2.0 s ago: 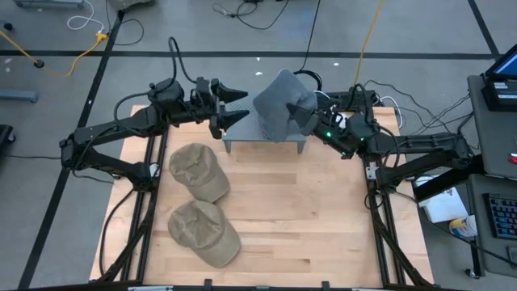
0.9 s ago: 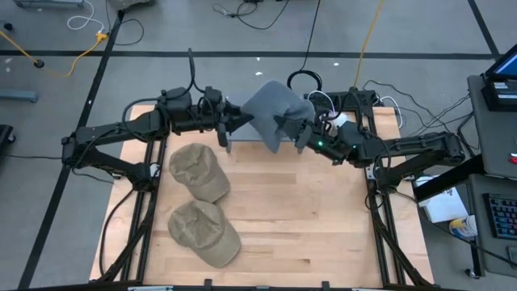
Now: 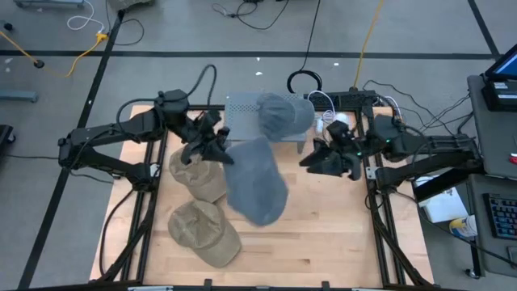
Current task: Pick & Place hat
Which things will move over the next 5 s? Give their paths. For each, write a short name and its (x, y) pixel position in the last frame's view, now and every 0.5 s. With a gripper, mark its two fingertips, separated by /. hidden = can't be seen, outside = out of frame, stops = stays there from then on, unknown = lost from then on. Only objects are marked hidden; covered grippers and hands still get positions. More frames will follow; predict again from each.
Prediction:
blue baseball cap: (255, 181) (255, 198) (255, 214) (256, 227) (262, 229) (268, 230) (277, 175) (292, 129) (288, 120) (279, 117) (270, 117)
robot's left gripper: (233, 164)/(233, 164) (221, 187)/(221, 187) (241, 195)/(241, 195) (246, 198)/(246, 198) (247, 197)/(246, 197) (255, 180)/(250, 180) (260, 145)/(252, 146) (242, 110)/(237, 112) (219, 102)/(218, 104) (230, 108)/(231, 110) (240, 112)/(241, 115)
robot's right gripper: (307, 169)/(300, 164) (295, 162)/(290, 156) (278, 175)/(272, 168) (277, 196)/(271, 189) (273, 190)/(272, 189) (289, 194)/(288, 194) (311, 158)/(310, 158) (334, 120)/(334, 120) (334, 112)/(334, 112) (323, 113)/(323, 113) (307, 120)/(307, 120)

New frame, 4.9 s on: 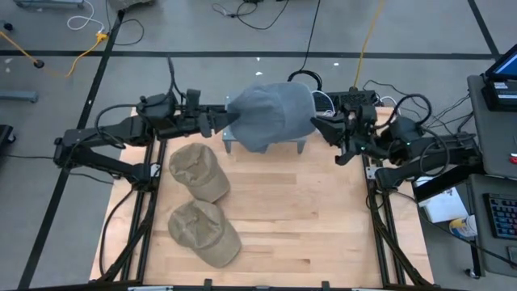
blue baseball cap: (271, 116) (270, 114) (269, 112) (267, 112) (267, 111) (254, 122) (206, 143) (231, 129) (250, 125) (266, 126) (274, 130)
robot's left gripper: (239, 112)/(240, 114) (240, 122)/(236, 126) (238, 121)/(229, 124) (233, 111)/(222, 116) (239, 112)/(233, 114) (232, 111)/(231, 111) (216, 121)/(216, 121) (214, 111)/(213, 111) (237, 109)/(237, 109) (262, 109)/(261, 109) (264, 107)/(262, 107)
robot's right gripper: (311, 118)/(311, 118) (315, 113)/(315, 113) (308, 116)/(308, 116) (309, 114)/(309, 113) (306, 114)/(306, 114) (306, 116)/(306, 114) (303, 146)/(302, 146) (294, 145)/(288, 150) (287, 139)/(282, 142) (298, 134)/(289, 135) (295, 138)/(295, 138)

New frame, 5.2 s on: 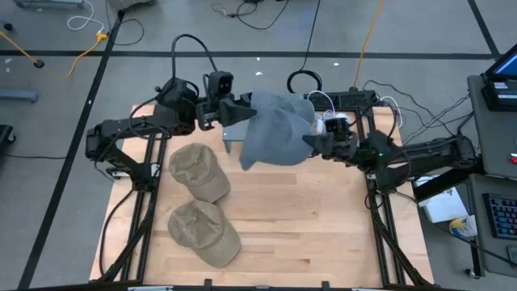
blue baseball cap: (277, 132) (296, 138) (301, 157) (297, 129) (298, 102) (294, 103) (285, 112) stops
robot's left gripper: (263, 109)/(255, 112) (262, 112)/(253, 114) (249, 130)/(247, 132) (238, 141)/(235, 145) (236, 146)/(233, 150) (236, 146)/(233, 151) (236, 145)/(234, 150) (236, 146)/(234, 150) (236, 146)/(233, 151) (234, 148)/(233, 151) (212, 167)/(218, 170)
robot's right gripper: (303, 137)/(302, 137) (324, 137)/(324, 137) (329, 146)/(329, 146) (321, 123)/(321, 123) (329, 89)/(329, 89) (315, 96)/(315, 96) (302, 106)/(302, 106) (304, 103)/(304, 108) (315, 97)/(317, 101) (313, 115)/(315, 113) (315, 139)/(312, 134)

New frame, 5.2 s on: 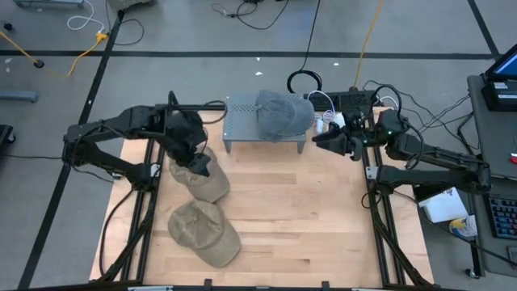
tan baseball cap: (199, 172) (199, 172) (199, 172) (199, 172) (199, 172) (199, 172) (199, 172) (198, 169) (198, 167) (200, 167) (211, 166)
robot's left gripper: (200, 171)/(208, 175) (191, 179)/(202, 183) (199, 197)/(211, 202) (218, 205)/(228, 214) (224, 199)/(233, 208) (216, 200)/(225, 207) (208, 192)/(215, 200) (206, 185)/(213, 193) (209, 184)/(210, 185) (210, 185)/(211, 185) (210, 177)/(210, 178)
robot's right gripper: (317, 144)/(312, 140) (321, 153)/(315, 149) (325, 157)/(318, 153) (330, 165)/(322, 162) (331, 167)/(322, 162) (334, 170)/(325, 166) (334, 171)/(325, 166) (335, 172)/(326, 167) (338, 175)/(328, 170) (337, 175)/(327, 170) (330, 162)/(319, 158)

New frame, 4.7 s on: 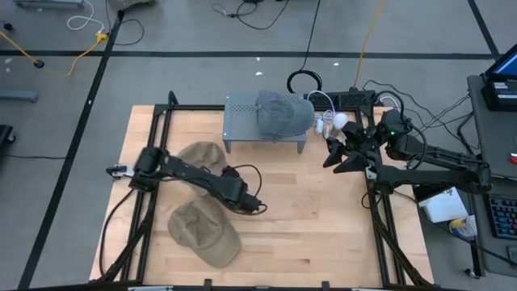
tan baseball cap: (202, 167) (217, 165) (208, 171) (221, 127) (238, 89) (262, 62) (291, 59) (314, 64) (327, 77) (334, 99) (337, 129)
robot's left gripper: (212, 183)/(212, 183) (204, 173)/(204, 173) (185, 163)/(185, 163) (182, 137)/(182, 137) (182, 99)/(182, 99) (204, 89)/(204, 89) (244, 87)/(244, 87) (263, 90)/(263, 91) (265, 95)/(267, 99) (253, 107)/(256, 117) (250, 134)/(242, 137)
robot's right gripper: (335, 171)/(325, 166) (327, 153)/(316, 148) (321, 129)/(315, 124) (332, 107)/(326, 101) (346, 95)/(339, 88) (335, 91)/(330, 83) (320, 91)/(314, 80) (304, 97)/(299, 83) (301, 88)/(300, 88) (332, 87)/(332, 87) (342, 125)/(341, 124)

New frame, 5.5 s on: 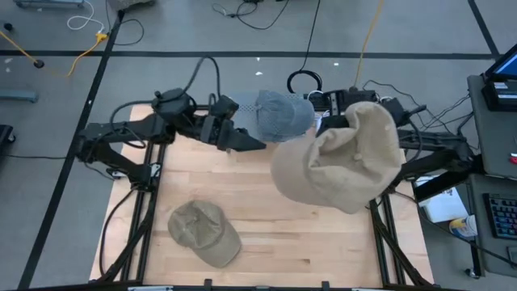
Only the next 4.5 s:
tan baseball cap: (339, 158) (326, 163) (324, 162) (321, 157) (297, 142) (245, 101) (250, 106) (268, 115) (270, 119) (263, 124)
robot's left gripper: (266, 147)/(257, 144) (274, 162)/(263, 154) (271, 162)/(267, 159) (269, 159)/(269, 159) (246, 144)/(246, 144) (212, 122)/(212, 122) (216, 126)/(216, 126) (239, 131)/(239, 131) (240, 136)/(240, 136) (237, 144)/(237, 144)
robot's right gripper: (320, 138)/(320, 138) (308, 142)/(308, 142) (304, 143)/(304, 141) (302, 145)/(300, 137) (302, 149)/(296, 139) (308, 147)/(305, 143) (296, 118)/(296, 110) (278, 123)/(284, 107) (279, 123)/(290, 107) (268, 125)/(276, 112)

